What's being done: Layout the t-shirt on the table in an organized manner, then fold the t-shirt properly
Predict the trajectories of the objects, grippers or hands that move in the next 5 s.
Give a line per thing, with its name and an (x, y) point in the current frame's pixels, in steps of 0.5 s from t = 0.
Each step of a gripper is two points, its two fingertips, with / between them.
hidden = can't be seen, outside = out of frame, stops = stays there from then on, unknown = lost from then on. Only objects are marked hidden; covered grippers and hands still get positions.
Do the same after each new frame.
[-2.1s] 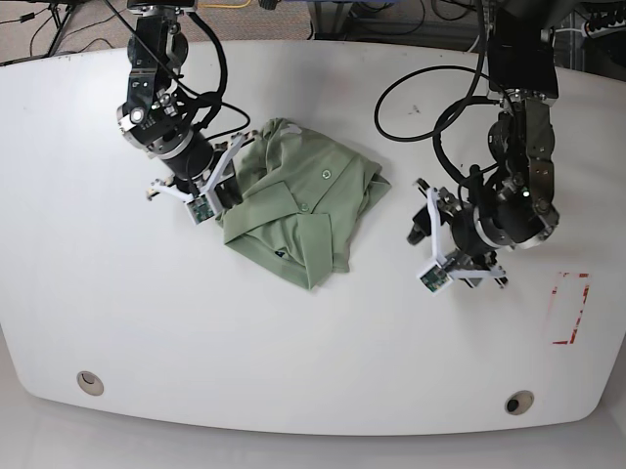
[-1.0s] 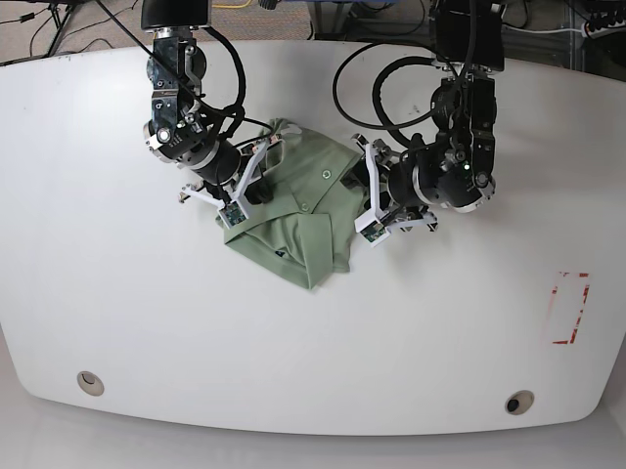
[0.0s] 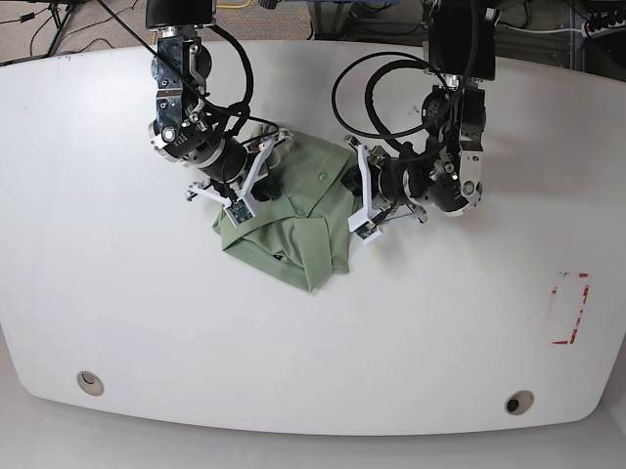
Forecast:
green polo t-shirt: (295, 203) (297, 205) (298, 206) (297, 207) (297, 207) (297, 208) (299, 211) (302, 217) stops
robot's left gripper: (348, 193)/(344, 188) (356, 193)/(352, 189) (378, 193)/(374, 189) (408, 222)/(403, 218) (400, 289)/(378, 273) (306, 265)/(288, 247) (320, 241)/(302, 227) (343, 239)/(326, 226) (349, 243)/(332, 227) (289, 277)/(270, 259) (255, 236)/(238, 217)
robot's right gripper: (274, 196)/(268, 199) (276, 194)/(271, 197) (272, 195)/(266, 198) (271, 195)/(265, 198) (264, 205)/(258, 208) (263, 212)/(256, 216) (264, 197)/(258, 200) (266, 215)/(261, 218) (254, 222)/(248, 225) (198, 233)/(191, 237) (162, 236)/(155, 239)

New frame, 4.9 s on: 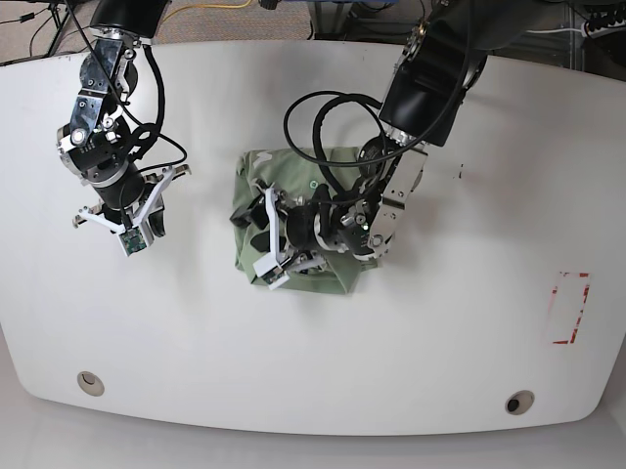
green polo t-shirt: (303, 219) (314, 215) (373, 207) (467, 198) (540, 184) (592, 166) (600, 161) stops
robot's left gripper: (252, 250)/(236, 230) (268, 211)/(252, 195) (351, 193)/(337, 175) (467, 184)/(453, 165) (535, 167)/(520, 150) (589, 153)/(572, 140) (605, 161)/(587, 147) (575, 254)/(554, 235) (487, 259)/(463, 246) (435, 185)/(412, 177) (429, 49)/(407, 41)
robot's right gripper: (164, 236)/(157, 239) (161, 229)/(154, 232) (161, 232)/(154, 234) (164, 228)/(157, 230) (166, 228)/(160, 231) (167, 221)/(160, 224) (171, 222)/(164, 225) (169, 230)/(162, 233) (173, 203)/(166, 206) (162, 143)/(155, 145) (179, 59)/(172, 61)

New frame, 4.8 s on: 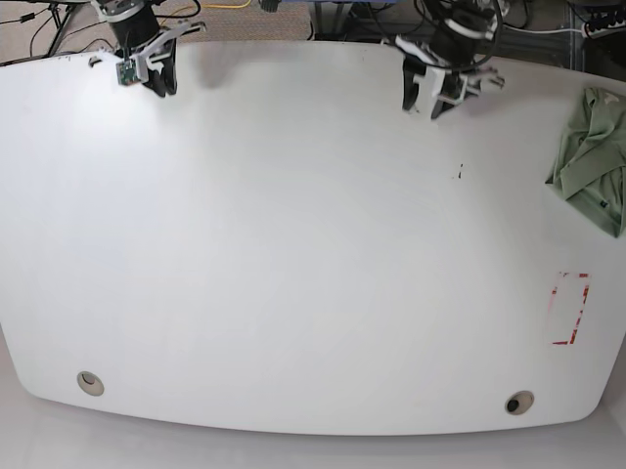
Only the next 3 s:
robot's left gripper: (432, 111)/(409, 104) outside outside outside outside outside (444, 5)/(428, 4)
robot's right gripper: (173, 91)/(166, 93) (188, 6)/(182, 8) outside outside outside outside outside

